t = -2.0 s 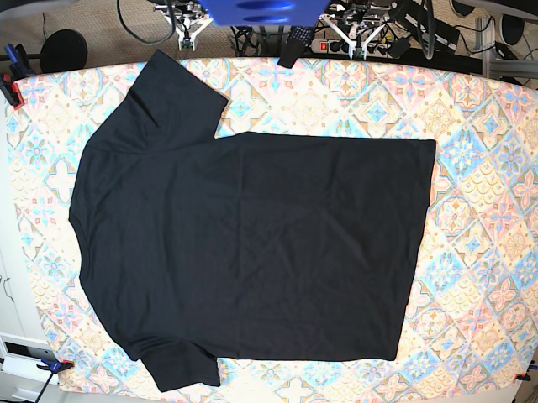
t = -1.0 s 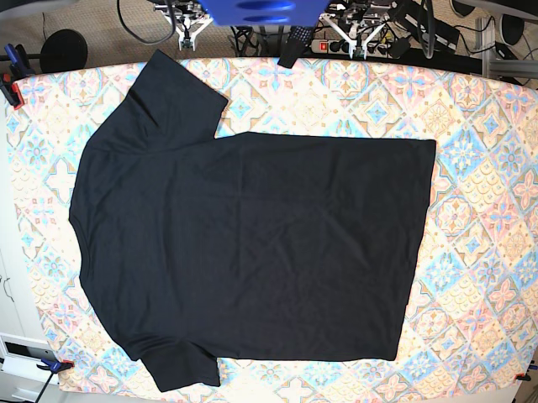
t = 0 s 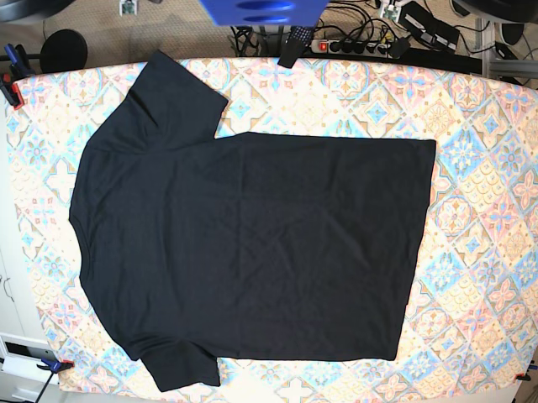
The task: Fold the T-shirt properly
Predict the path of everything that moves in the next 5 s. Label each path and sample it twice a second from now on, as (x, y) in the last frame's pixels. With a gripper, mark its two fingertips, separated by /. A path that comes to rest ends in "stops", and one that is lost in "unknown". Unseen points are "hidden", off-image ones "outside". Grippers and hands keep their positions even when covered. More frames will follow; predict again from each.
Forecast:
robot's left gripper: outside (384, 31)/(383, 31) (390, 80)/(379, 79) (417, 127)/(411, 133) (421, 132)/(418, 140) (408, 143)/(407, 151) (403, 148)/(402, 155) (404, 143)/(404, 144) (410, 140)/(410, 141) stops
robot's right gripper: outside (79, 3)/(78, 3) (89, 42)/(89, 42) (92, 41)/(91, 41) (92, 43)/(91, 42) (93, 43)/(92, 42) (105, 41)/(104, 41) (144, 38)/(134, 36) (170, 61)/(150, 58) (161, 92)/(142, 87) (140, 86)/(126, 77)

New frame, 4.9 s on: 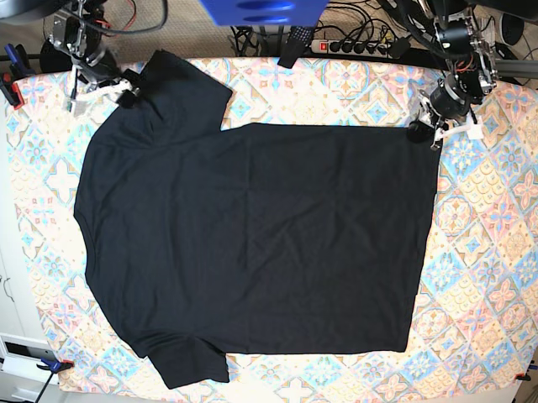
black T-shirt: (247, 230) (247, 230) (247, 230) (241, 211) (239, 191) (239, 183) (237, 195) (240, 214) (241, 223) stops
robot's left gripper: (410, 140)/(410, 141) (409, 140)/(409, 141) (409, 140)/(409, 140) (407, 115)/(407, 115) (404, 82)/(404, 83) (403, 68)/(403, 68) (408, 125)/(408, 125) (407, 179)/(406, 180) (406, 207)/(406, 208) (402, 200)/(398, 211) (421, 168)/(419, 182)
robot's right gripper: (140, 92)/(125, 83) (157, 87)/(142, 79) (168, 84)/(159, 79) (140, 53)/(139, 53) (130, 38)/(129, 37) (130, 29)/(128, 28) (126, 91)/(125, 90) (122, 155)/(121, 154) (136, 198)/(135, 197) (155, 210)/(141, 201) (124, 161)/(110, 152)

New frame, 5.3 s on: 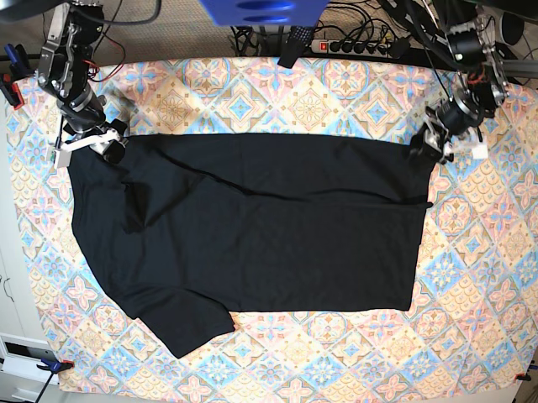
black T-shirt: (241, 224) (241, 224) (241, 224) (242, 222) (244, 219) (246, 217) (248, 201) (248, 177) (248, 168) stops
robot's left gripper: (411, 152)/(410, 165) (402, 136)/(403, 151) (394, 158)/(395, 162) (399, 152)/(399, 153) (406, 149)/(406, 150) (406, 147)/(406, 148) (416, 136)/(416, 137) (423, 102)/(423, 103) (417, 93)/(418, 104) (452, 105)/(452, 115) (451, 180)/(447, 189)
robot's right gripper: (127, 151)/(113, 141) (128, 151)/(113, 142) (128, 146)/(114, 137) (110, 128)/(98, 117) (113, 149)/(104, 132) (113, 158)/(107, 139) (112, 129)/(111, 127) (105, 82)/(104, 80) (107, 78)/(100, 64) (80, 83)/(70, 62) (70, 106)/(59, 86)

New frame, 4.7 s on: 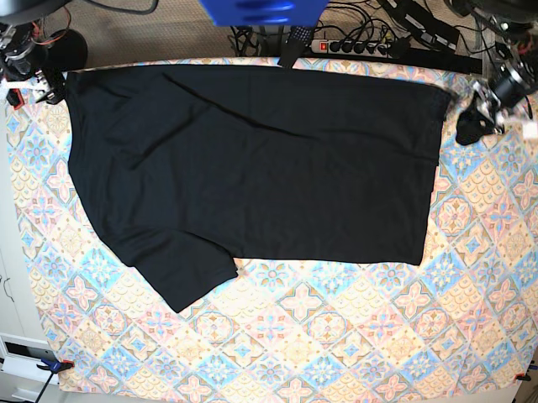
black T-shirt: (247, 166) (247, 166) (247, 166) (247, 166) (247, 166) (247, 166) (246, 163) (242, 158) (238, 153) stops
robot's left gripper: (457, 128)/(456, 137) (441, 206)/(434, 215) (443, 232)/(434, 241) (440, 231)/(429, 238) (420, 236)/(409, 242) (406, 236)/(402, 238) (405, 219)/(404, 220) (422, 216)/(421, 216) (430, 196)/(429, 197) (429, 188)/(428, 188) (429, 187)/(428, 187)
robot's right gripper: (70, 93)/(60, 73) (76, 127)/(64, 108) (100, 135)/(86, 117) (98, 142)/(83, 124) (98, 140)/(84, 122) (98, 140)/(84, 122) (109, 163)/(91, 147) (113, 209)/(86, 207) (113, 208)/(88, 212) (122, 223)/(98, 225) (118, 220)/(95, 220)

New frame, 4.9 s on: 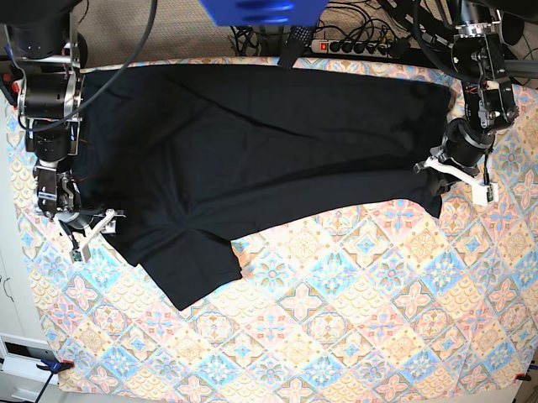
black T-shirt: (237, 150) (237, 150) (238, 146) (240, 141) (243, 130) (243, 122) stops
robot's left gripper: (429, 187)/(428, 187) (429, 187)/(428, 187) (430, 187)/(429, 187) (440, 184)/(439, 184) (447, 167)/(446, 167) (445, 147)/(445, 148) (430, 144)/(429, 144) (430, 147)/(429, 147) (425, 141)/(418, 143) (428, 144)/(405, 149) (436, 157)/(417, 165)
robot's right gripper: (119, 222)/(95, 222) (119, 217)/(111, 218) (121, 215)/(120, 215) (92, 205)/(90, 205) (77, 176)/(76, 177) (83, 151)/(82, 152) (84, 138)/(75, 142) (59, 149)/(48, 152) (81, 158)/(65, 165) (118, 202)/(103, 211) (136, 204)/(122, 212)

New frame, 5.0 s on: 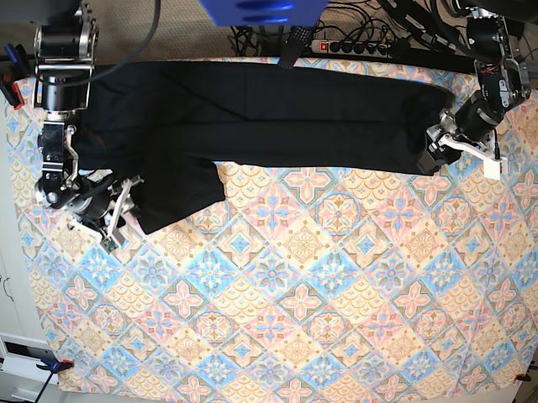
robot's right gripper: (136, 204)/(122, 212) (146, 193)/(131, 199) (158, 189)/(146, 196) (148, 182)/(146, 184) (132, 136)/(129, 138) (138, 79)/(136, 82) (145, 66)/(131, 78) (123, 121)/(108, 133) (126, 85)/(118, 92) (124, 86)/(118, 90) (127, 80)/(111, 93)

